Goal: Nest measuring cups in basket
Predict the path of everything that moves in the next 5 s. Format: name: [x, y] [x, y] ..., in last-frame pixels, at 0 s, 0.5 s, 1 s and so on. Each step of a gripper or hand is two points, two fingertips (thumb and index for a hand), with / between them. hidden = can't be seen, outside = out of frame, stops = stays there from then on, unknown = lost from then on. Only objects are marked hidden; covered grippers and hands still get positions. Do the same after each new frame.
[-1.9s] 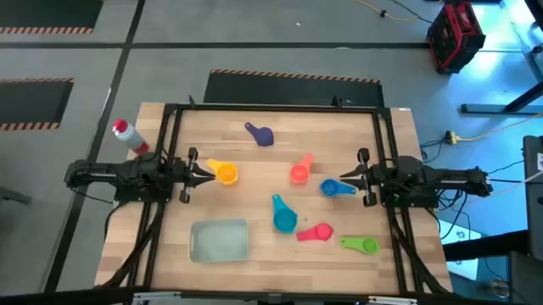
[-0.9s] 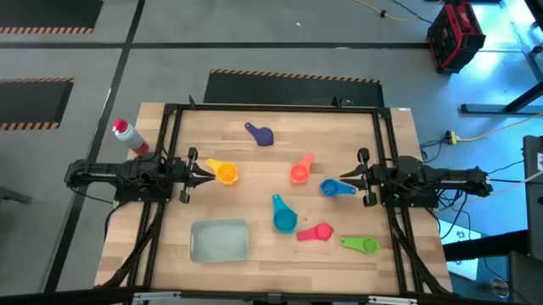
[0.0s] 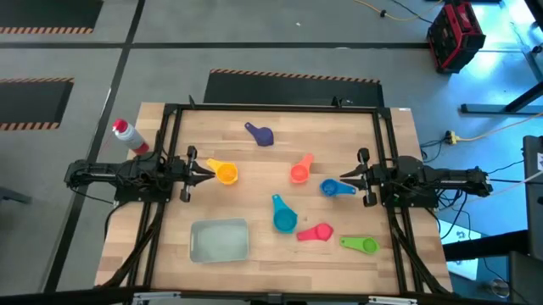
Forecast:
teal measuring cup: [284, 216] [284, 216] [284, 216] [284, 216] [284, 216] [284, 216] [284, 216] [284, 216] [284, 216] [287, 219] [293, 226]
robot's left gripper: [215, 175]/[215, 176] [216, 171]/[215, 179] [216, 166]/[215, 181] [214, 174]/[209, 190] [212, 153]/[210, 169] [250, 160]/[247, 177] [282, 169]/[275, 184] [293, 185]/[284, 198] [287, 195]/[278, 206] [285, 200]/[275, 210] [284, 200]/[274, 211]

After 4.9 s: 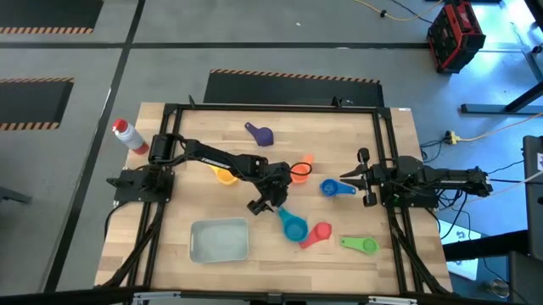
teal measuring cup: [293, 225] [292, 226] [292, 226] [292, 226] [288, 226] [282, 226] [281, 226] [284, 225] [273, 226] [240, 232] [221, 240]
robot's left gripper: [284, 201]/[274, 212] [286, 198]/[279, 210] [297, 199]/[295, 213] [293, 204]/[295, 218] [288, 208]/[291, 221] [285, 211]/[288, 223] [286, 213]/[287, 218] [289, 212]/[290, 213] [286, 215]/[286, 215] [246, 212]/[246, 212] [226, 224]/[226, 224]

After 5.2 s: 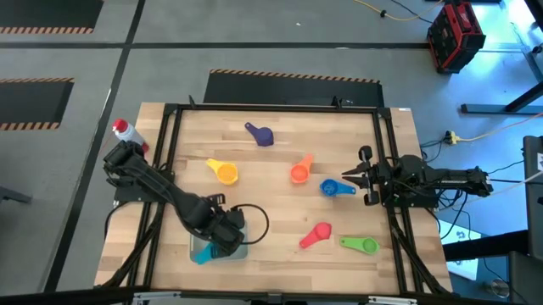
robot's left gripper: [227, 228]/[227, 228] [226, 228]/[226, 228] [230, 227]/[230, 228] [234, 229]/[233, 230] [236, 225]/[234, 231] [234, 228]/[232, 235] [241, 225]/[239, 232] [239, 203]/[238, 210] [234, 184]/[233, 191] [229, 180]/[230, 186] [228, 178]/[229, 184]

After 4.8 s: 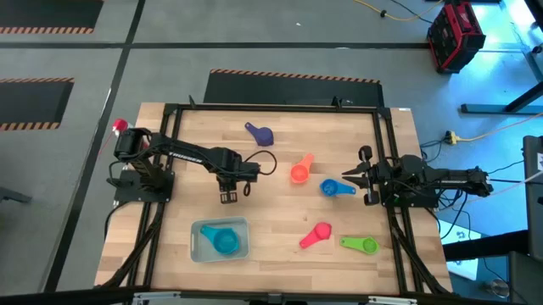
robot's left gripper: [228, 179]/[229, 185] [228, 178]/[229, 183] [230, 180]/[230, 182] [229, 180]/[229, 180] [236, 187]/[236, 187] [239, 218]/[239, 218] [237, 242]/[237, 242] [235, 246]/[235, 246] [231, 249]/[231, 250] [230, 248]/[231, 249] [230, 243]/[233, 250]

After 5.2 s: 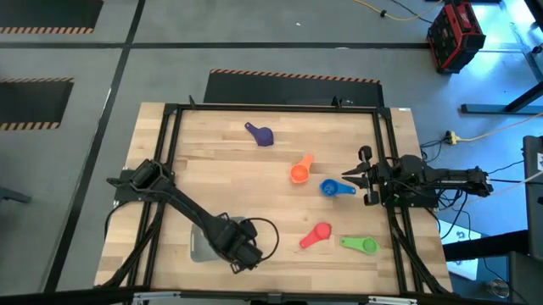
robot's left gripper: [231, 240]/[235, 249] [226, 239]/[230, 250] [237, 204]/[239, 215] [242, 146]/[244, 156] [249, 116]/[251, 125] [248, 105]/[250, 113] [250, 116]/[253, 129] [253, 121]/[252, 135] stops

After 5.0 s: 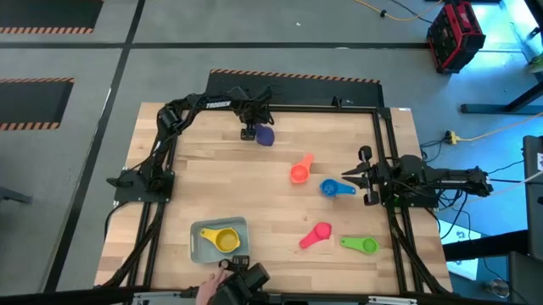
purple measuring cup: [263, 134] [263, 134] [268, 141] [277, 149] [278, 150] [278, 150] [278, 150] [278, 150] [278, 150] [280, 149] [282, 147]
hand on the right: [227, 276]/[222, 268] [228, 277]/[225, 269] [233, 292]/[229, 284] [239, 303]/[236, 298] [242, 302]/[239, 296] [243, 301]/[241, 293] [241, 300]/[238, 292] [239, 300]/[236, 292] [240, 300]/[236, 293] [242, 302]/[238, 296] outside
robot's left gripper: [252, 119]/[251, 133] [252, 119]/[251, 133] [255, 128]/[253, 142] [259, 140]/[256, 154] [261, 138]/[258, 152] [268, 139]/[267, 152] [266, 138]/[265, 152] [265, 139]/[265, 150] [264, 139]/[264, 149] stops

